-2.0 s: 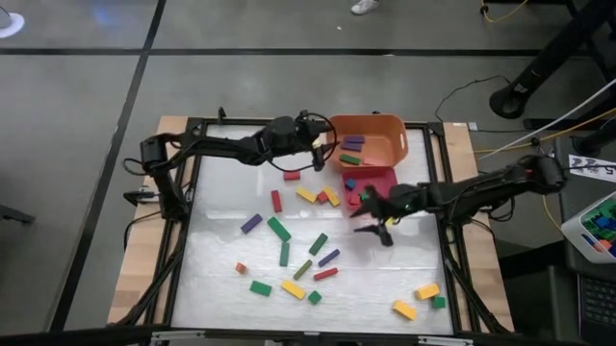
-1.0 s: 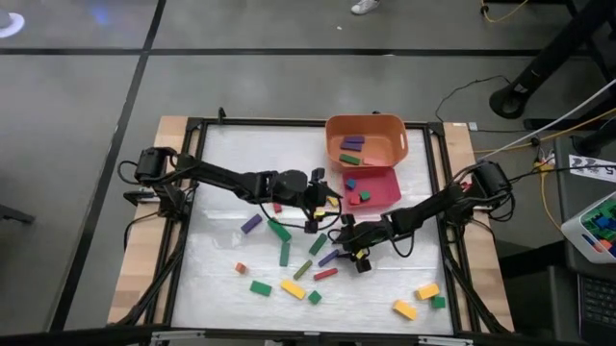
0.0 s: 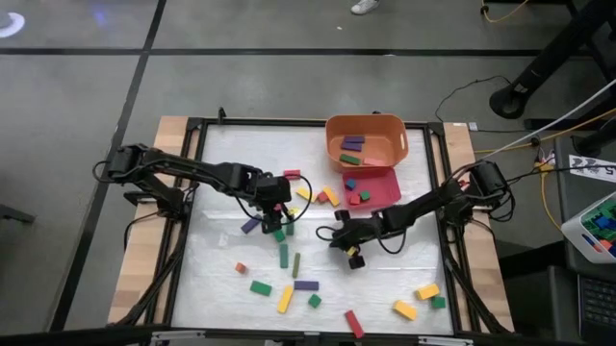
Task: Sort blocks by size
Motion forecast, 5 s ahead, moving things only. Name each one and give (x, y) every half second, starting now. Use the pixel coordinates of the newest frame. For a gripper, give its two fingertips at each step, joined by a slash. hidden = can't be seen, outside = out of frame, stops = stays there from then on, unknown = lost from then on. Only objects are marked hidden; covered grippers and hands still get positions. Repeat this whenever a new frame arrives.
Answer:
robot's right gripper: (330, 247)/(330, 246) (334, 247)/(334, 246) (346, 293)/(346, 291) (352, 311)/(356, 302) (352, 312)/(358, 304) (352, 327)/(359, 319) (350, 319)/(358, 312) (348, 321)/(355, 313) (343, 313)/(351, 306) (344, 305)/(348, 301) (342, 295)/(343, 294)

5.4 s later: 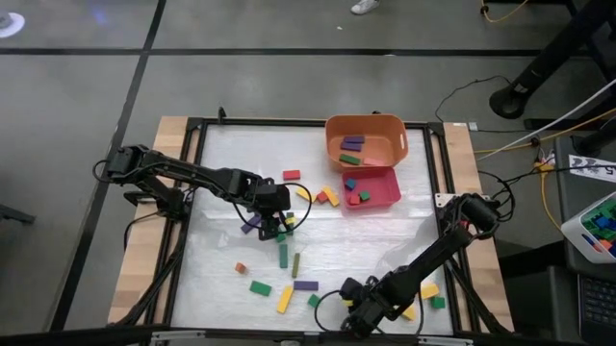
robot's right gripper: (352, 315)/(352, 314) (354, 328)/(361, 320) (342, 337)/(351, 331) (359, 332)/(370, 331) (354, 321)/(365, 320) (352, 316)/(363, 315) (350, 320)/(360, 318) (351, 315)/(362, 313) (352, 312)/(359, 310) (342, 295)/(349, 293) (330, 270)/(336, 266)

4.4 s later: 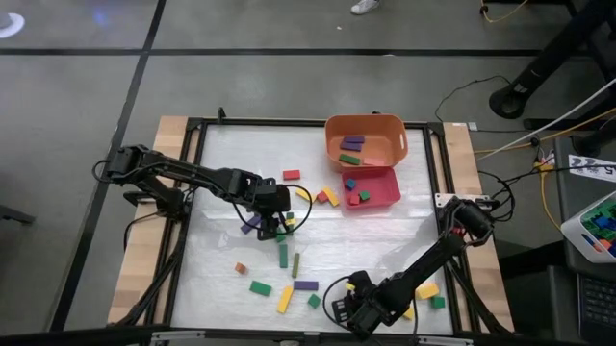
robot's left gripper: (280, 209)/(280, 222) (280, 209)/(280, 222) (280, 208)/(281, 221) (277, 193)/(279, 205) (269, 172)/(272, 184) (263, 170)/(267, 182) (256, 174)/(261, 184) (251, 188)/(256, 199) (253, 203)/(257, 215) (253, 206)/(256, 218) (257, 208)/(262, 219)
robot's right gripper: (346, 300)/(352, 298) (331, 272)/(337, 269) (326, 263)/(331, 259) (321, 243)/(326, 238) (322, 201)/(326, 195) (355, 143)/(359, 137) (368, 131)/(374, 124) (374, 129)/(382, 119) (392, 115)/(403, 105) (403, 143)/(413, 134) (386, 178)/(393, 168)

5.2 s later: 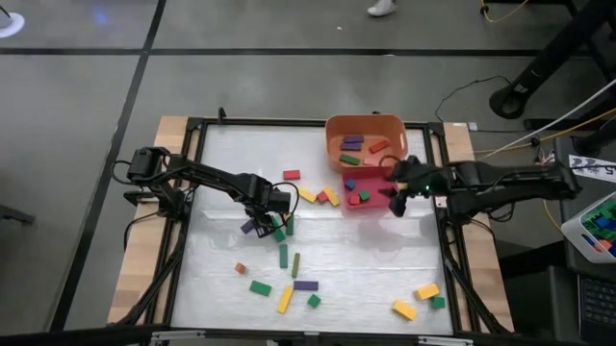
purple bar block: (251, 224) (251, 224) (251, 224) (251, 224) hidden hidden hidden (346, 141) (351, 143) stops
robot's left gripper: (257, 208)/(262, 219) (256, 209)/(261, 220) (255, 209)/(261, 220) (253, 212)/(259, 222) (253, 219)/(256, 224) (273, 212)/(276, 215) (342, 152)/(344, 157) (338, 130)/(343, 139) (307, 143)/(311, 153) (290, 165)/(291, 175) (288, 173)/(289, 182)
robot's right gripper: (378, 190)/(384, 179) (374, 212)/(376, 200) (373, 220)/(375, 208) stops

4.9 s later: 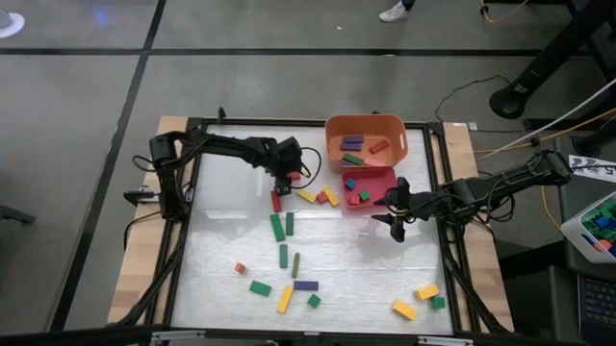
short red block: (292, 175) (308, 174) (328, 163) (339, 151) (344, 146) stops
robot's left gripper: (288, 172)/(289, 182) (296, 174)/(297, 179) (337, 158)/(338, 164) (346, 134)/(349, 144) (344, 133)/(349, 146) (350, 148)/(353, 161) (353, 159)/(356, 173) stops
robot's right gripper: (372, 217)/(374, 204) (369, 219)/(372, 207) (367, 223)/(370, 211) (376, 248)/(376, 237) (386, 269)/(386, 259) (402, 295)/(404, 285) (400, 308)/(403, 296) (399, 311)/(403, 298) (397, 308)/(401, 296) (399, 308)/(403, 296) (408, 308)/(412, 295)

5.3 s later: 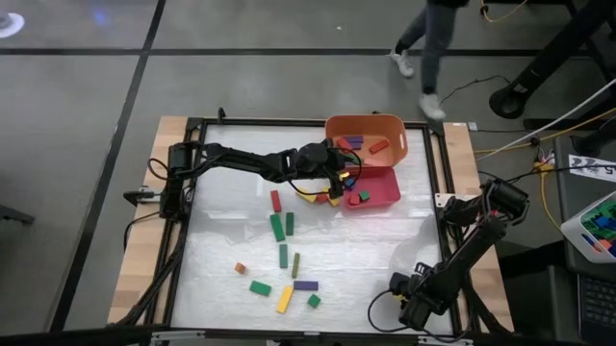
yellow bar block: (306, 194) (306, 194) (306, 194) (306, 194) (306, 194) (306, 194) (306, 194) (306, 196) (305, 194) (312, 183) (346, 153)
robot's left gripper: (353, 160)/(356, 174) (349, 160)/(352, 174) (319, 167)/(320, 181) (302, 173)/(302, 187) (301, 171)/(301, 184) (301, 173)/(301, 186) (311, 185)/(307, 198) (309, 190)/(305, 201) (304, 194)/(302, 200) (309, 184)/(307, 189) (352, 140)/(352, 147)
robot's right gripper: (409, 306)/(413, 294) (400, 291)/(402, 282) (376, 253)/(376, 245) (357, 181)/(356, 173) (370, 142)/(371, 133) (368, 138)/(371, 127) (377, 140)/(381, 126) (383, 163)/(389, 149) (394, 188)/(396, 173) (409, 190)/(415, 176) (397, 229)/(398, 215)

